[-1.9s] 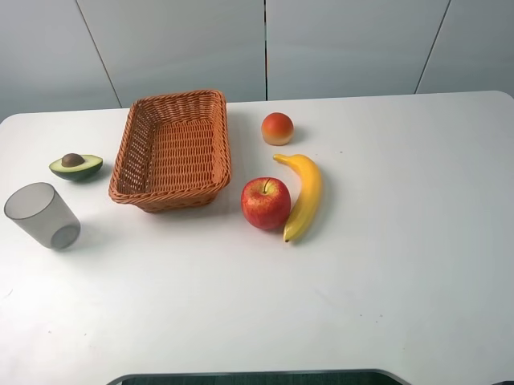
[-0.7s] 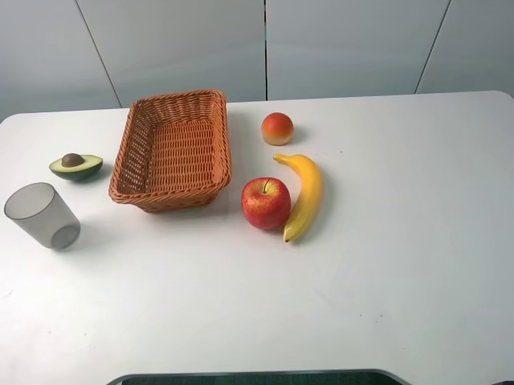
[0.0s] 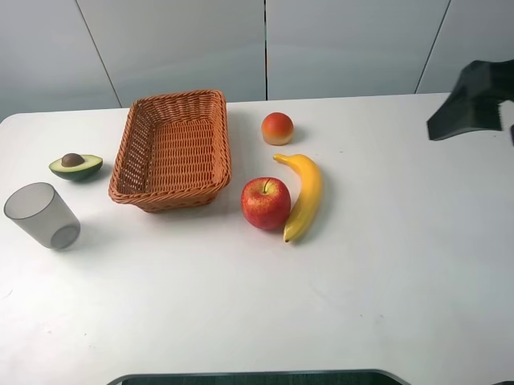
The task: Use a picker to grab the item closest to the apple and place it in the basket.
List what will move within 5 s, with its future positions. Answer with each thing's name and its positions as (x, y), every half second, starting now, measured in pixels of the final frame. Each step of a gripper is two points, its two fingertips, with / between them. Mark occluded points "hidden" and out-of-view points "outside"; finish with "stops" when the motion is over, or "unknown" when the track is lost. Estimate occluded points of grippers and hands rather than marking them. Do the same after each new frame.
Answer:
yellow banana: (307, 193) (307, 193) (307, 193) (307, 193) (307, 193) (307, 193) (307, 193) (311, 193) (331, 194) stops
black robot gripper: (430, 136)/(512, 144) (356, 146)/(423, 150) (307, 149)/(364, 147) (293, 165)/(346, 160) (290, 175)/(340, 169) (292, 179)/(341, 170) (293, 182)/(342, 173) (299, 185)/(347, 174) (318, 184)/(340, 175) stops

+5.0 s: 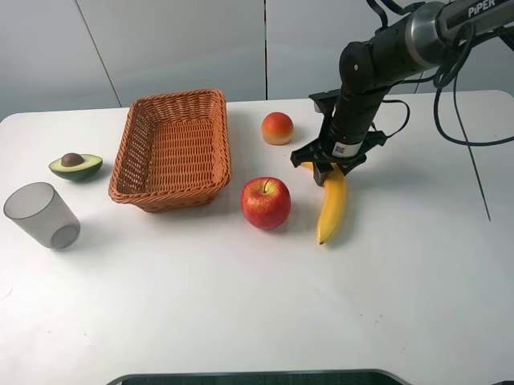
yellow banana: (333, 195) (339, 175) (345, 155) (278, 99) (209, 95) (181, 97) (175, 109) (186, 125) (188, 135) (183, 141) (183, 141)
black robot gripper: (320, 185)/(341, 176) (324, 164)/(347, 154) (329, 144)/(353, 133) (261, 87)/(289, 75) (195, 79)/(221, 70) (170, 85)/(194, 78) (166, 98)/(188, 91) (161, 112)/(203, 95) (199, 113)/(255, 93) (269, 111)/(329, 95) (431, 134)/(512, 136)

